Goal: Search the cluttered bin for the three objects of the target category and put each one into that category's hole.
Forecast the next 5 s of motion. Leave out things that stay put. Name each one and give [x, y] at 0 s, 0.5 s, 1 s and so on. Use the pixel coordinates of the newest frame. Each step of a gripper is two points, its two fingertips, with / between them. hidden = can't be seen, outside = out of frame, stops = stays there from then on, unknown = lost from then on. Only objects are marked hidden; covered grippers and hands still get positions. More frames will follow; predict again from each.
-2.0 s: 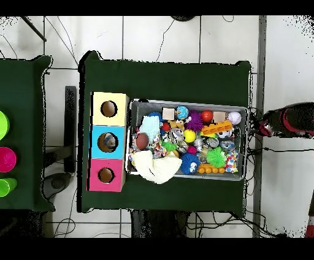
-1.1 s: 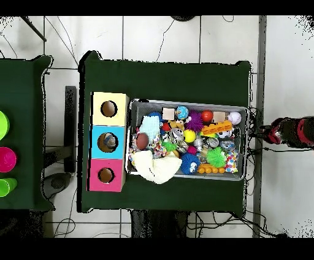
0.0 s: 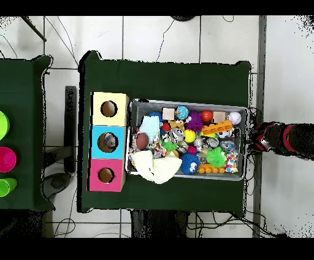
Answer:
gripper: [247, 139]/[252, 131] [244, 142]/[250, 134] [243, 143]/[249, 136] [238, 144]/[244, 137] [234, 145]/[241, 138] [228, 146]/[234, 139] [225, 144]/[232, 137] [222, 148]/[229, 142] [220, 148]/[226, 142] [222, 146]/[228, 140] [228, 143]/[235, 137]

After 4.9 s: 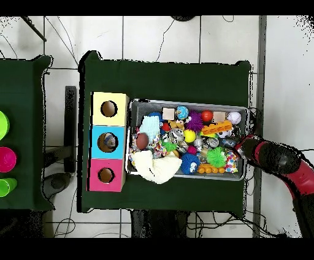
blue and silver can: [229, 143] [229, 143] [229, 143] [228, 143] [228, 143] [228, 142] [229, 142] [233, 143] [241, 144] [243, 149] [229, 155]
gripper: [228, 143]/[234, 137] [228, 143]/[235, 137] [227, 143]/[234, 137] [224, 145]/[230, 139] [224, 144]/[231, 138] [225, 142]/[229, 138] [224, 142]/[228, 138] [230, 144]/[233, 140] [239, 144]/[243, 141] [243, 148]/[247, 144] [229, 152]/[233, 149]

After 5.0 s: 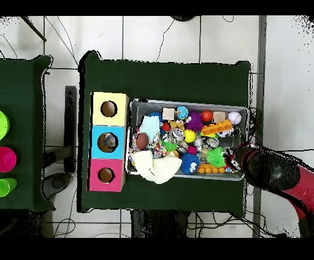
blue and silver can: [229, 155] [211, 159] [195, 163] [175, 166] [152, 169] [130, 170] [114, 170] [107, 165] [105, 156] [107, 146] [108, 142]
gripper: [229, 152]/[233, 149] [211, 156]/[215, 152] [194, 159]/[198, 156] [177, 160]/[182, 157] [158, 161]/[163, 159] [138, 158]/[143, 156] [118, 163]/[124, 162] [108, 161]/[113, 160] [106, 152]/[111, 152] [108, 140]/[114, 140] [109, 135]/[114, 135]

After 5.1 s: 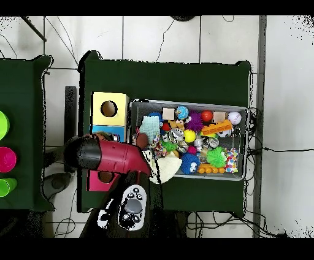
gripper: [109, 136]/[115, 136] [107, 137]/[117, 136] [107, 136]/[117, 136] [108, 138]/[118, 138] [111, 136]/[122, 137] [143, 124]/[154, 127] [187, 121]/[197, 126] [214, 130]/[224, 135] [207, 139]/[217, 143] [188, 142]/[198, 144] [181, 143]/[190, 144]

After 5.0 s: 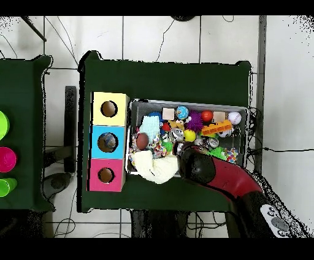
gripper: [182, 143]/[191, 144] [179, 145]/[188, 146] [178, 147]/[187, 148] [183, 148]/[192, 150] [194, 150]/[203, 152] [196, 150]/[205, 152] [190, 154]/[199, 155] [184, 155]/[192, 155] [184, 153]/[193, 152] [187, 151]/[195, 151] [190, 151]/[198, 150]

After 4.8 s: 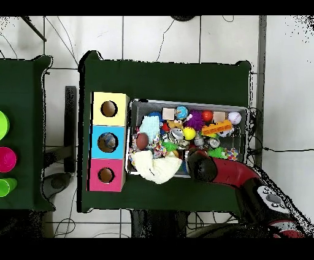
long orange toy brick: [217, 128] [216, 128] [216, 127] [216, 127] [214, 128] [213, 129] [211, 133] stops
silver can: [213, 143] [216, 143] [219, 142] stops
patterned metal can: [183, 145] [183, 145] [184, 146] [184, 147] [183, 149] [182, 155] [183, 159] stops
gripper: [188, 151]/[197, 150] [192, 150]/[200, 149] [195, 145]/[204, 145] [198, 140]/[206, 141] [187, 139]/[195, 139] [187, 146]/[196, 146] [191, 156]/[200, 156] [201, 163]/[210, 164] [205, 164]/[214, 165] [207, 161]/[216, 164] [205, 163]/[213, 166]

